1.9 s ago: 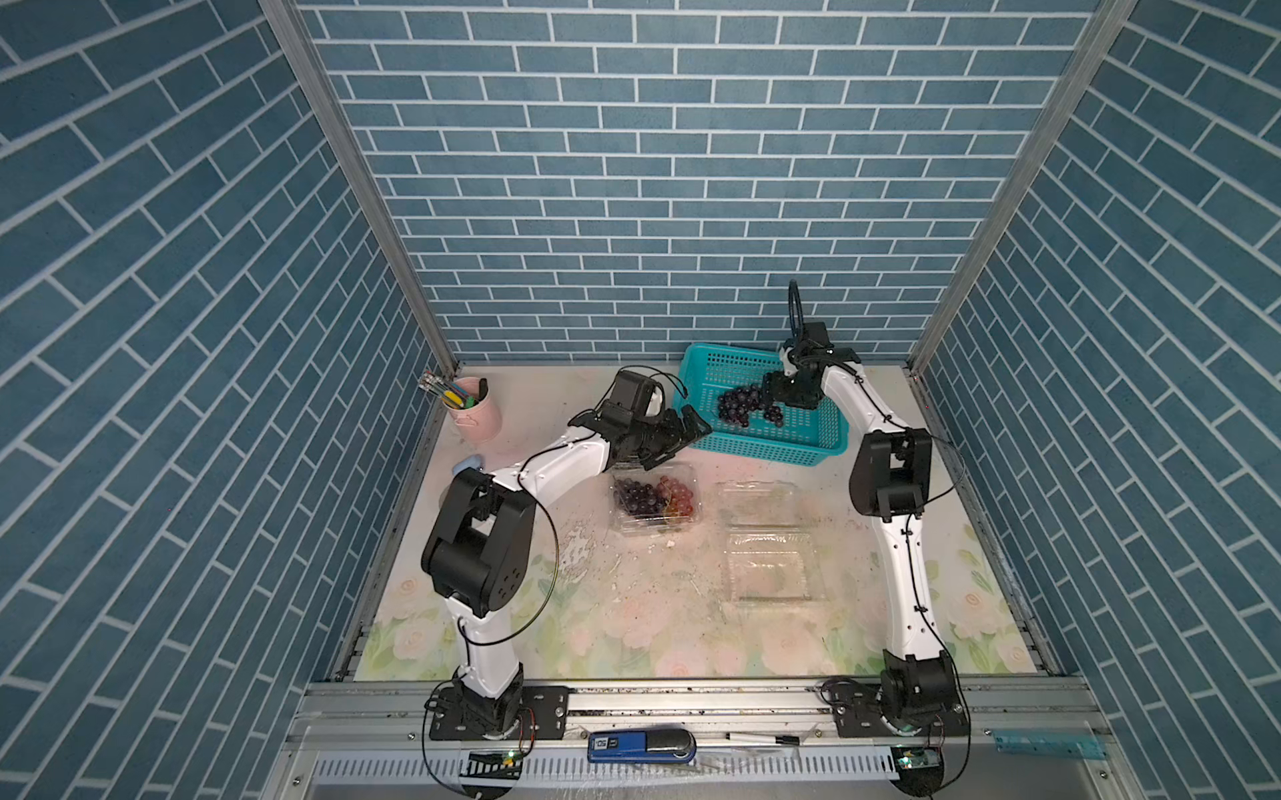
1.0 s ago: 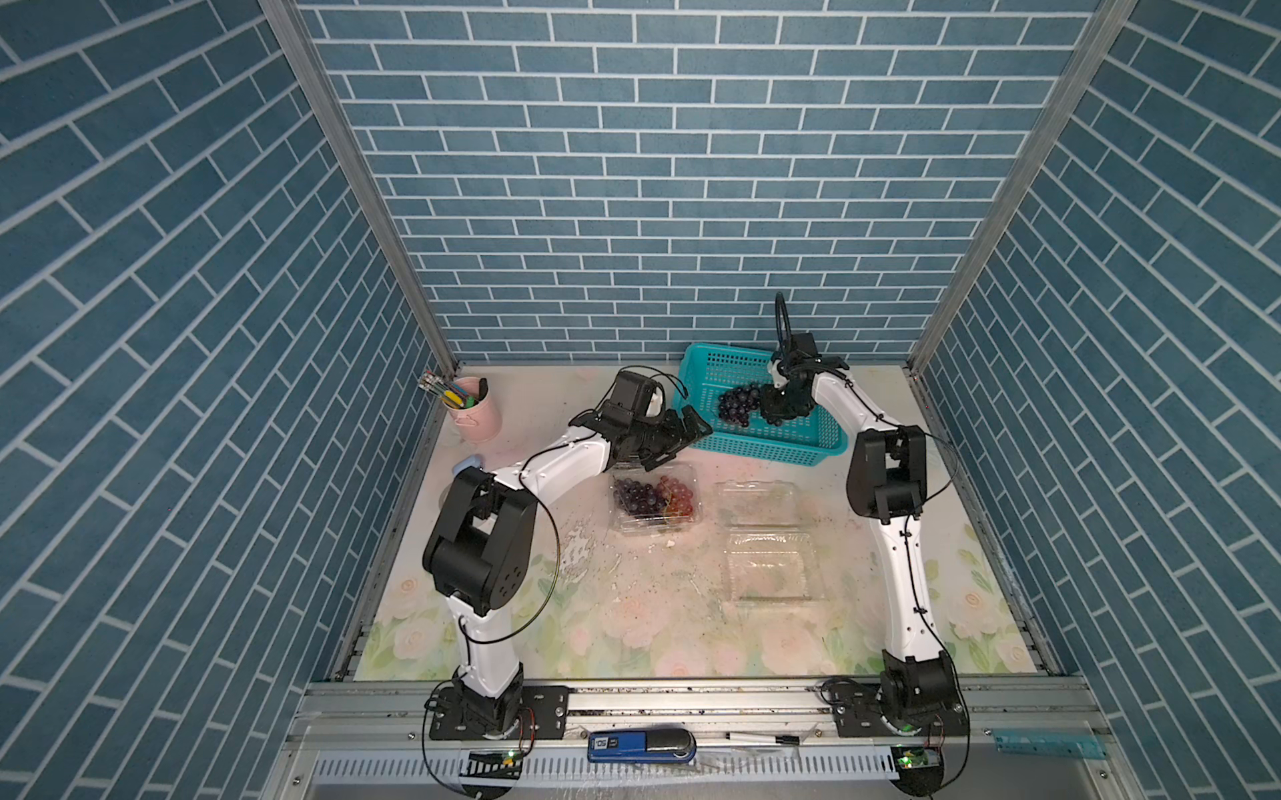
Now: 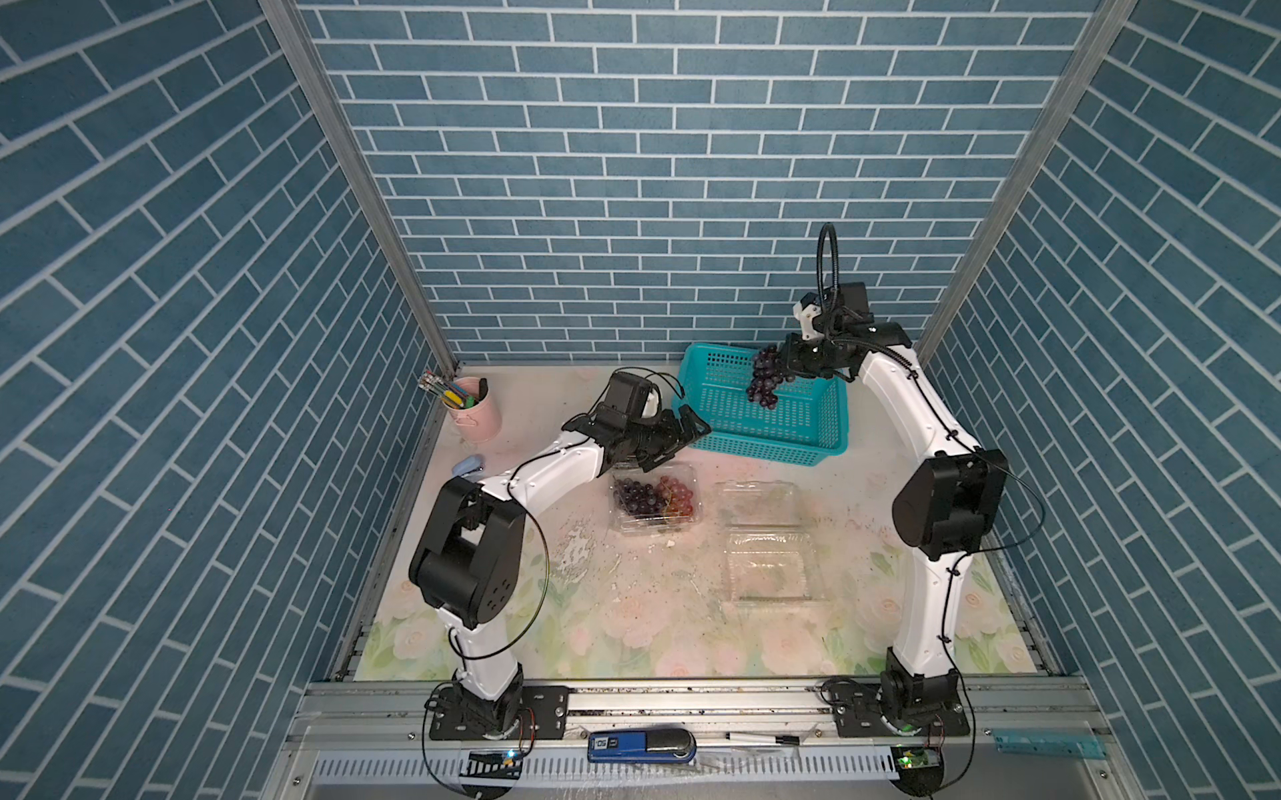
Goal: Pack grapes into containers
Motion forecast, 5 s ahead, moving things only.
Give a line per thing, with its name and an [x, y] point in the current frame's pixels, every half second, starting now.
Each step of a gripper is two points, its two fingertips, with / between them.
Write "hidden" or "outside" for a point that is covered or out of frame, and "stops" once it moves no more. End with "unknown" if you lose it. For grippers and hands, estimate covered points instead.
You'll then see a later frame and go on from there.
dark grape bunch: [767, 374] [765, 437] [764, 500] [757, 566] [763, 566] [773, 570] [773, 572] [775, 570] [775, 570] [772, 563] [767, 557]
robot's left gripper: [675, 452]/[709, 429] [679, 458]/[714, 436] [676, 480]/[714, 461] [674, 489]/[713, 471] [675, 490]/[714, 473] [678, 496]/[717, 479] [675, 512]/[713, 493] [695, 541]/[734, 524] [719, 537]/[756, 519] [712, 525]/[748, 506] [690, 522]/[726, 502]
robot's right gripper: [773, 362]/[779, 363] [795, 394]/[801, 395] [789, 485]/[795, 485] [770, 555]/[776, 555] [781, 571]/[792, 569] [795, 561]/[822, 559] [766, 566]/[799, 569] [788, 533]/[834, 546] [781, 520]/[818, 541] [760, 494]/[793, 515] [749, 481]/[781, 501]

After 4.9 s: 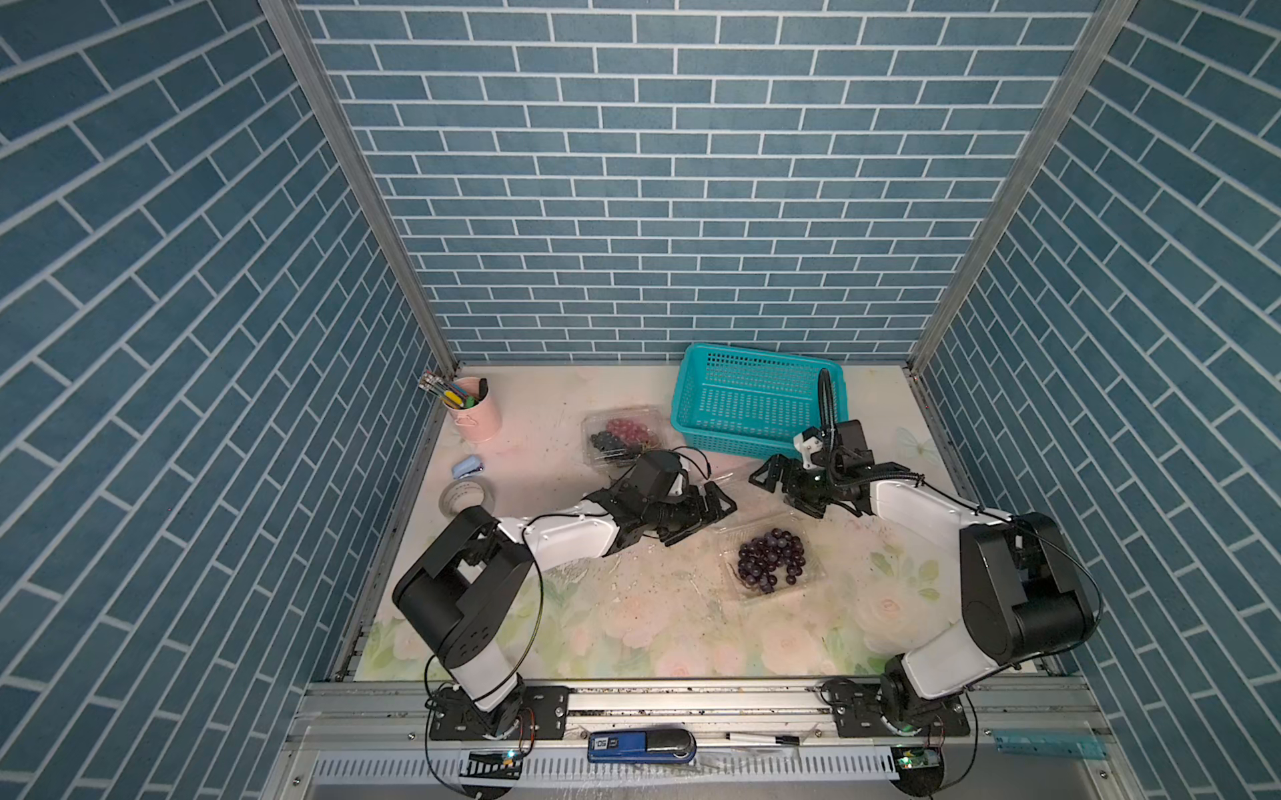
dark grape bunch: [771, 558] [752, 553] [743, 549] [743, 548] [745, 548] [757, 552] [753, 548] stops
clear clamshell container: [759, 532] [737, 529] [728, 527] [731, 526] [735, 526] [751, 532] [747, 532] [737, 535] stops
robot's left gripper: [699, 526]/[735, 506] [654, 518]/[688, 495] [646, 525]/[681, 503] [678, 547]/[714, 527] [694, 524]/[727, 503] [710, 515]/[744, 496] [708, 507]/[743, 490] [683, 525]/[718, 506] [672, 509]/[707, 491] stops
robot's right gripper: [750, 479]/[783, 499] [725, 480]/[759, 496] [722, 470]/[757, 485] [754, 495]/[792, 510] [751, 508]/[786, 525] [750, 492]/[783, 510] [740, 475]/[771, 492] [719, 475]/[751, 489] [713, 464]/[745, 477] [720, 461]/[751, 472] [753, 479]/[786, 493]

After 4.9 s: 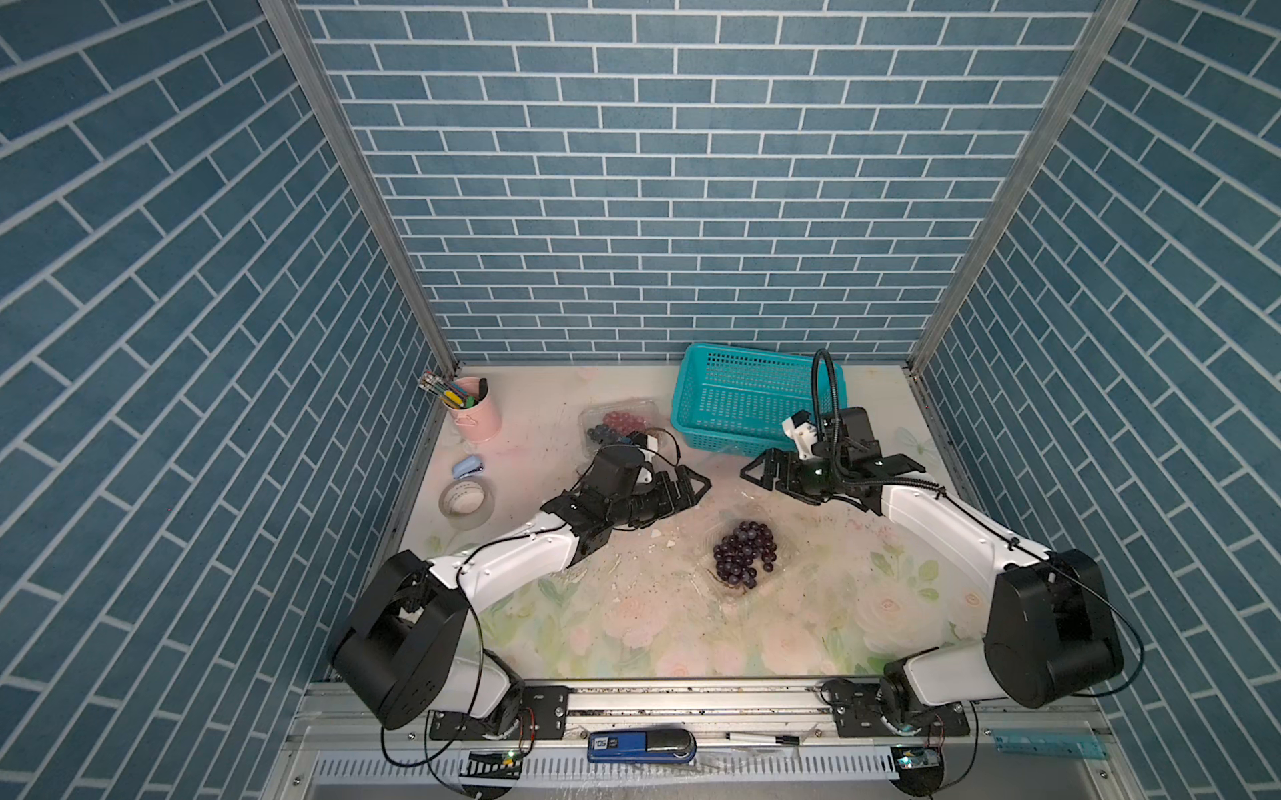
dark grape bunch: [745, 554] [745, 554] [745, 554] [737, 552] [718, 546] stops
robot's left gripper: [674, 501]/[709, 484] [680, 498]/[716, 482] [702, 498]/[739, 486] [714, 507]/[751, 494] [709, 502]/[746, 487] [721, 519]/[758, 505] [724, 527]/[762, 512] [724, 528]/[761, 513] [723, 529]/[760, 515] [721, 527]/[760, 514] [658, 543]/[699, 525]
robot's right gripper: [743, 473]/[776, 485] [777, 519]/[809, 542] [779, 534]/[802, 567] [758, 528]/[776, 560] [753, 502]/[770, 533] [780, 506]/[795, 532] [771, 516]/[778, 531] [762, 521]/[766, 530] [761, 521]/[762, 524] [760, 520]/[762, 523] [769, 475]/[786, 488]

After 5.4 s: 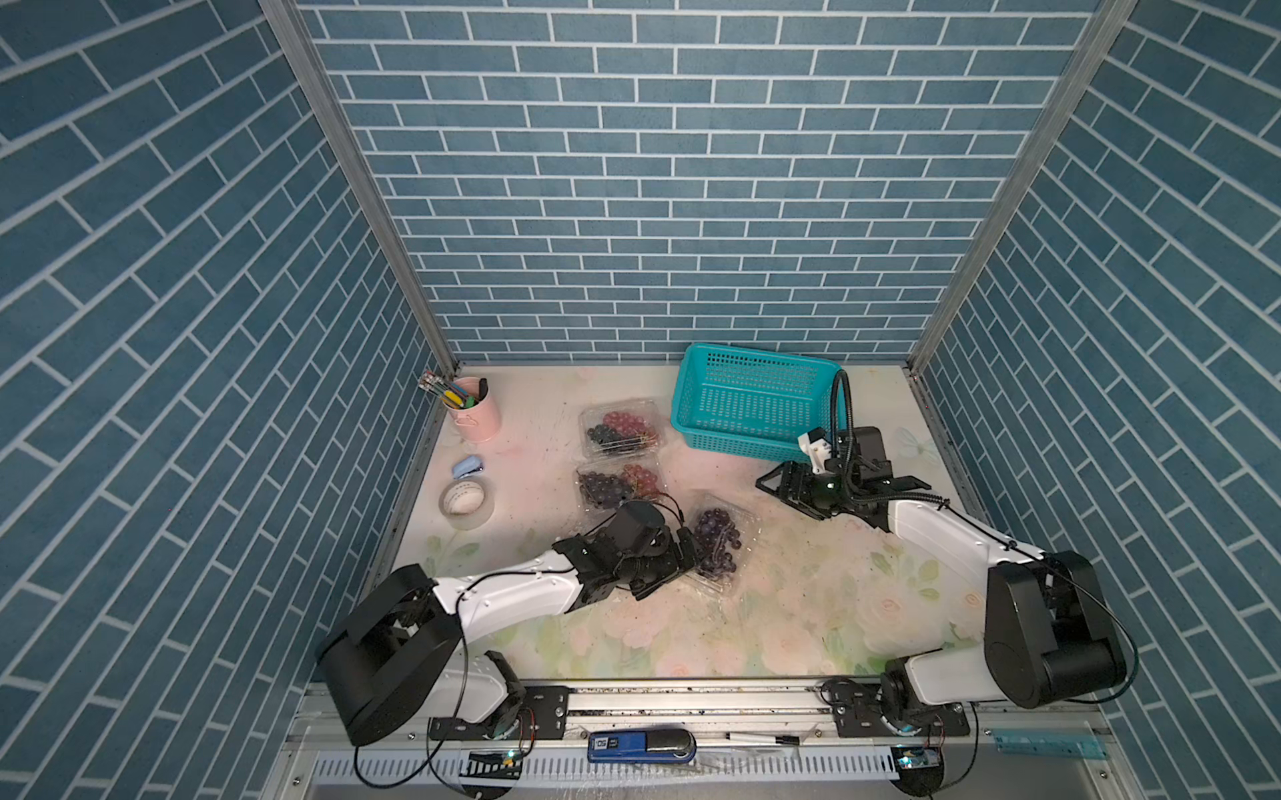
dark grape bunch: [715, 542] [738, 524] [749, 507] [755, 502] [754, 502] [751, 502] [729, 504] stops
clear clamshell container: [715, 542] [738, 524] [750, 509] [757, 504] [756, 504] [750, 502] [727, 502] stops
robot's left gripper: [668, 576]/[707, 553] [700, 539]/[738, 517] [708, 520]/[746, 499] [706, 504]/[743, 485] [687, 521]/[724, 502] [680, 525]/[715, 503] [659, 530]/[691, 506] [664, 533]/[678, 520] [667, 522]/[676, 512] stops
robot's right gripper: [759, 483]/[782, 497] [767, 497]/[790, 512] [785, 503]/[809, 521] [806, 493]/[834, 513] [786, 472]/[813, 493] [763, 482]/[786, 504] [754, 501]/[782, 521] [763, 468]/[792, 489] [756, 468]/[784, 489] [753, 468]/[782, 488] [746, 472]/[775, 491]

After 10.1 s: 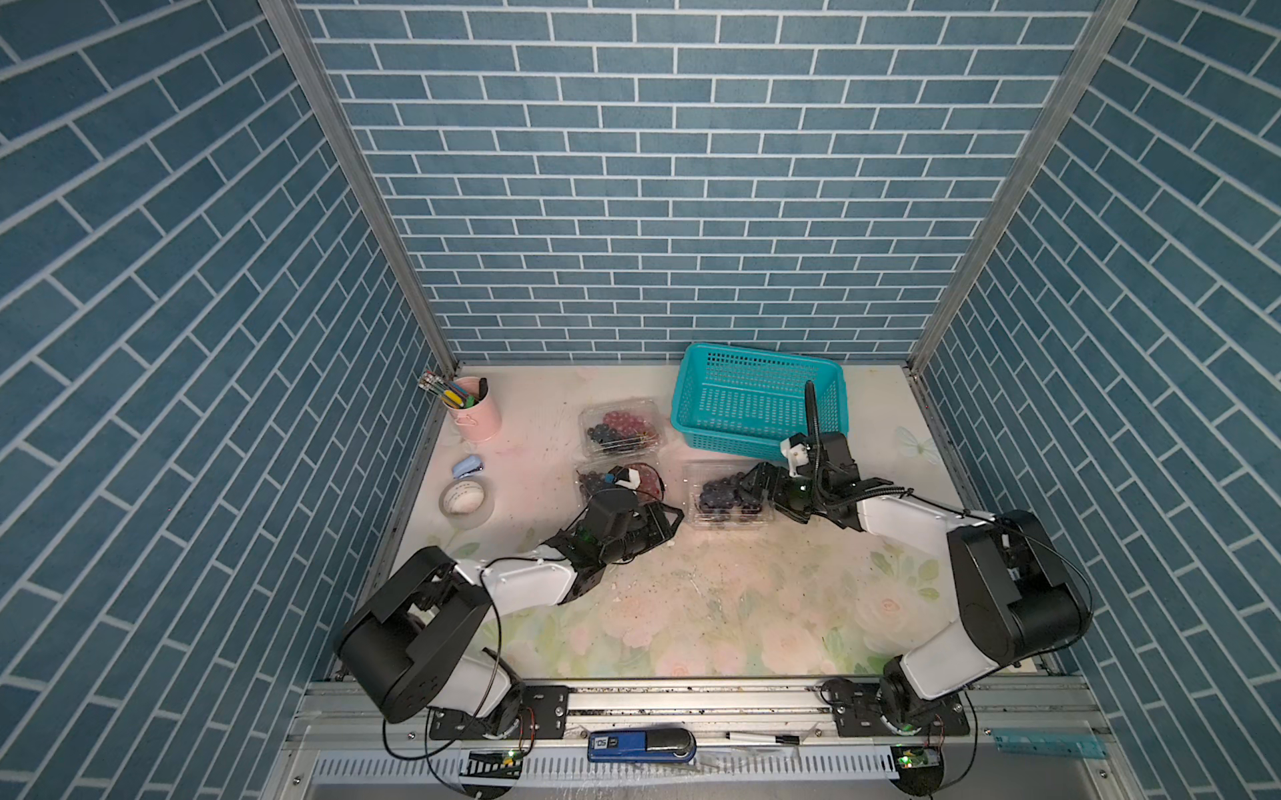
robot's left gripper: [668, 523]/[683, 515] [661, 523]/[678, 515] [676, 532]/[691, 524] [681, 526]/[692, 518] [676, 525]/[684, 519] [672, 520]/[679, 514] [673, 517]/[678, 512] [674, 515]/[678, 511] [676, 511]/[679, 509] [672, 515]/[678, 510] [641, 510]/[666, 496]

